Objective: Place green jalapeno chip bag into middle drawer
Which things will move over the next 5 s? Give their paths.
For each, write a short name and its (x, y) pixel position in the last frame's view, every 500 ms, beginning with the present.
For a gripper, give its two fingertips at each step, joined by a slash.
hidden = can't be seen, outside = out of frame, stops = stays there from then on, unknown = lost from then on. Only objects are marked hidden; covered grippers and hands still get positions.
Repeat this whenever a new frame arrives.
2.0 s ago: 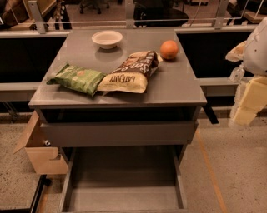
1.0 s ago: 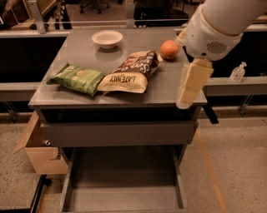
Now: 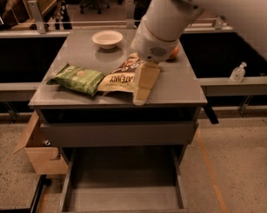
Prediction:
green jalapeno chip bag: (77, 79) (77, 79) (77, 79) (77, 79) (77, 79) (77, 78) (76, 77) (74, 80) (73, 89) (73, 95) (76, 114)
robot gripper: (138, 103)/(131, 47) (121, 101)/(116, 48) (105, 99)/(102, 51) (92, 99)/(92, 55) (85, 99)/(86, 58) (80, 96)/(81, 64) (80, 85)/(81, 76) (82, 85)/(80, 77) (84, 91)/(81, 81) (84, 98)/(81, 87) (86, 117)/(83, 106)

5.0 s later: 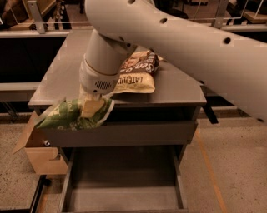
green jalapeno chip bag: (76, 114) (91, 144) (97, 159) (100, 166) (103, 173) (103, 174) (102, 175) (110, 176) (117, 177) (122, 177) (121, 177)
robot gripper: (86, 117)/(83, 106) (99, 148)/(96, 137) (105, 163)/(102, 153) (109, 171)/(105, 161) (112, 178)/(109, 169) (111, 181)/(109, 171) (111, 183)/(109, 173) (117, 184)/(117, 174) (124, 185)/(125, 175) (128, 185)/(130, 176) (128, 185)/(129, 175)

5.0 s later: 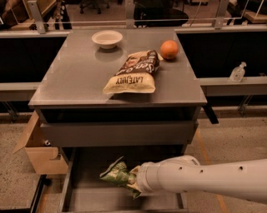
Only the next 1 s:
green jalapeno chip bag: (121, 177) (123, 182) (123, 195)
robot gripper: (128, 185)/(129, 175) (127, 190)/(132, 169) (127, 204)/(139, 151)

